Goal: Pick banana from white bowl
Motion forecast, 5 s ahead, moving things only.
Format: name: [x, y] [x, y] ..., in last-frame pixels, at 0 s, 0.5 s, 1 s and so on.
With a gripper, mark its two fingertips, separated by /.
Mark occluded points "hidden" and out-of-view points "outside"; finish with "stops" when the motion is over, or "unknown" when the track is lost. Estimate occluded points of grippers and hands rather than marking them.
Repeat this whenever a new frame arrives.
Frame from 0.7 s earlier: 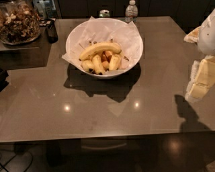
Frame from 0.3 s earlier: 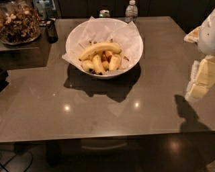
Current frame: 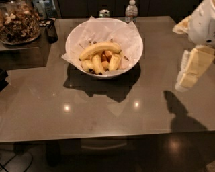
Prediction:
robot gripper: [180, 89]/[174, 30] [155, 69]/[146, 16] [146, 59]/[136, 7] [138, 56]/[129, 10] [123, 53]/[115, 15] [109, 52]/[103, 20] [105, 50]/[101, 27] [103, 48]/[100, 32] [103, 50]/[100, 31] [103, 50]/[101, 32] [105, 51]/[103, 33]

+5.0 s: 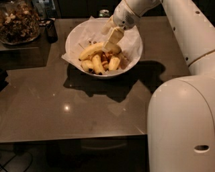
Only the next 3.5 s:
yellow banana: [101, 49] [101, 49] [102, 49] [102, 48] [104, 46] [107, 42] [107, 40] [103, 52]
robot gripper: [105, 51]/[103, 33] [105, 51]/[103, 34] [105, 51]/[104, 36] [105, 50]/[105, 39] [108, 48]/[107, 38] [111, 43]/[109, 32] [111, 40]/[109, 28] [109, 54]/[107, 39]

